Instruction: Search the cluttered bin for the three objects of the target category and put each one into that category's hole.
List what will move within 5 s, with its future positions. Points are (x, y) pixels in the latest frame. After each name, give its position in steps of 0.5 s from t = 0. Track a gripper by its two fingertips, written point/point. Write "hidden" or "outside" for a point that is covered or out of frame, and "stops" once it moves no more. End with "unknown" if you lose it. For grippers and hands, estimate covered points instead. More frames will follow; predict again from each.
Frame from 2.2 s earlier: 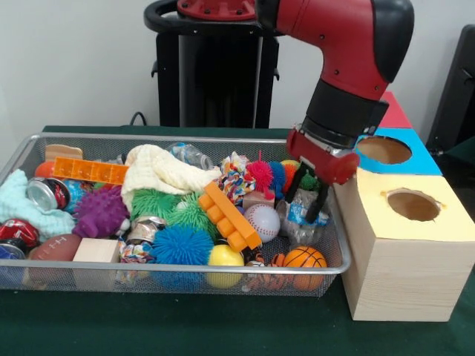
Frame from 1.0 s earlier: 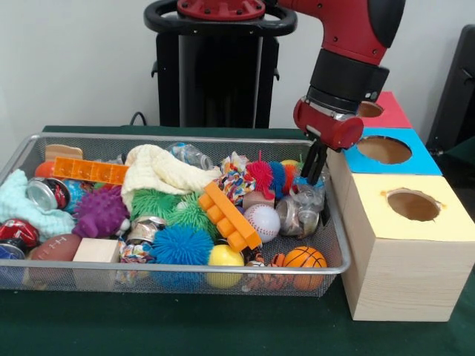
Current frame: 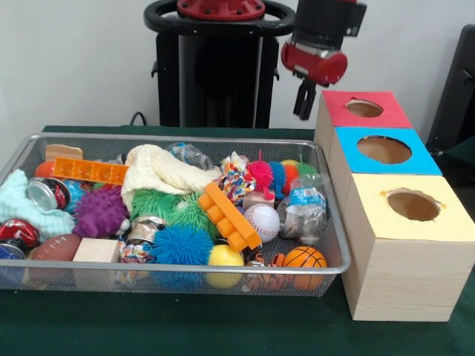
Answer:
crushed clear plastic bottle with blue label: (307, 208) (307, 211) (307, 211) (307, 211) (307, 211) (308, 210) (312, 211) (312, 216) (315, 218) (317, 222) (319, 227)
gripper: (297, 113)/(297, 113) (301, 91)/(291, 87) (296, 101)/(280, 92) (277, 134)/(262, 123) (277, 159)/(262, 147) (290, 181)/(274, 168) (297, 183)/(279, 170) (300, 181)/(282, 168) (303, 186)/(284, 173) (305, 197)/(285, 183) (307, 209)/(285, 194)

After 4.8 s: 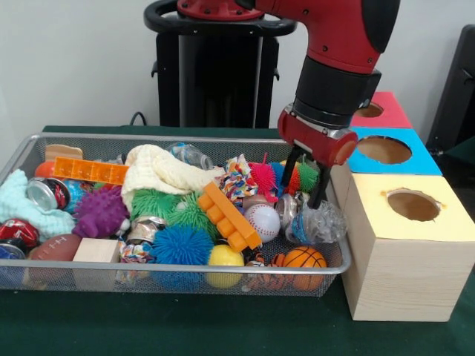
crushed clear plastic bottle with blue label: (317, 224) (323, 231) (326, 237) (327, 241) (323, 242) (312, 240) (317, 235) stops
gripper: (305, 203)/(284, 189) (313, 216)/(290, 201) (332, 222)/(308, 207) (341, 228)/(316, 213) (331, 231)/(308, 216) (297, 233)/(278, 219) (274, 216)/(274, 216) (275, 211)/(273, 209) (289, 215)/(269, 200) (282, 214)/(263, 199) (266, 232)/(248, 215)

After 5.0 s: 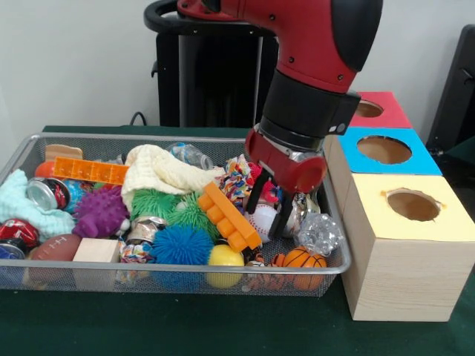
gripper: (266, 232)/(248, 215) (263, 257)/(245, 236) (309, 325)/(287, 298) (372, 354)/(345, 327) (404, 303)/(371, 276) (382, 231)/(350, 208) (337, 214)/(312, 193) (304, 235)/(286, 215) (300, 239)/(284, 220) (321, 240)/(304, 221) (334, 246)/(316, 228)

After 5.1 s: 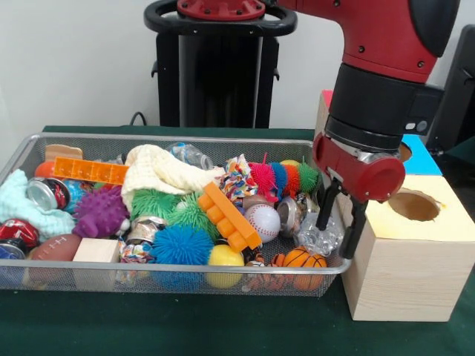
crushed clear plastic bottle with blue label: (318, 234) (318, 234) (318, 234) (318, 234) (317, 234) (315, 233) (308, 229) stops
gripper: (338, 250)/(319, 231) (311, 243)/(294, 225) (306, 244)/(289, 226) (306, 245)/(289, 227) (318, 253)/(300, 235) (322, 253)/(306, 235) (305, 246)/(292, 228) (288, 234)/(276, 216) (286, 227)/(274, 210) (291, 230)/(278, 213) (298, 235)/(285, 218)

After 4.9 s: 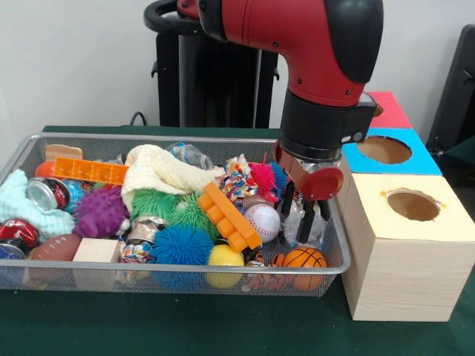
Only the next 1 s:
crushed clear plastic bottle with blue label: (304, 226) (311, 230) (312, 232)
crushed silver can: (295, 211) (294, 214) (298, 201)
gripper: (295, 234)/(282, 217) (308, 234)/(297, 221) (311, 228)/(311, 228)

